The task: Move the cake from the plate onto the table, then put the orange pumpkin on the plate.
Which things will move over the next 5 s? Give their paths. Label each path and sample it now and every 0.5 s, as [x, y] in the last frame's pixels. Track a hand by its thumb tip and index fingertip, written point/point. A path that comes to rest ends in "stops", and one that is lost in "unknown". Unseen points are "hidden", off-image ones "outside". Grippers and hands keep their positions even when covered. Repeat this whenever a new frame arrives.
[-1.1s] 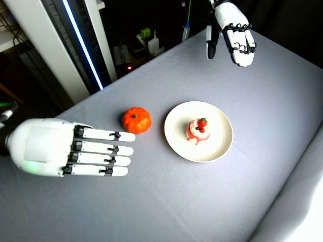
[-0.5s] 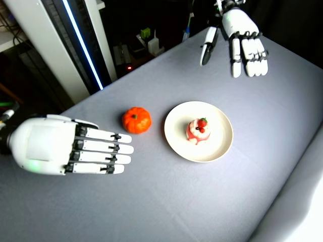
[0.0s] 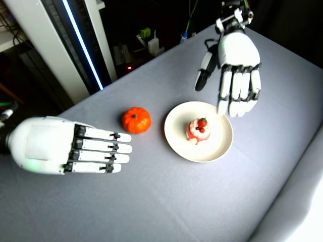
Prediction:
small strawberry cake: [198, 132] [198, 132] [198, 131] [195, 127] [208, 104] [217, 86] [216, 84] [215, 86] stops
left robot hand: [95, 129]/[131, 138] [94, 131]/[135, 137] [96, 131]/[136, 136] [96, 131]/[135, 136] [96, 129]/[135, 134] [96, 128]/[135, 133] [106, 124]/[141, 126] [121, 116]/[150, 114] [130, 112]/[154, 107] [131, 113]/[152, 108] [131, 114]/[149, 109]
right robot hand: [198, 90]/[221, 114] [184, 108]/[201, 143] [190, 116]/[201, 142] [191, 116]/[197, 139] [202, 97]/[211, 115] [210, 81]/[222, 97] [207, 72]/[226, 85] [202, 61]/[232, 73] [200, 55]/[235, 65] stops

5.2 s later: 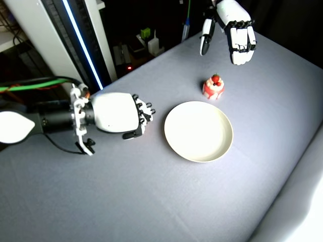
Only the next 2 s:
left robot hand: [131, 114]/[148, 109] [168, 111]/[186, 105] [196, 119]/[211, 115] [170, 114]/[205, 108] [149, 110]/[200, 102]
right robot hand: [202, 55]/[236, 64] [203, 55]/[235, 64] [200, 55]/[234, 65] [200, 53]/[236, 60] [199, 51]/[238, 55]

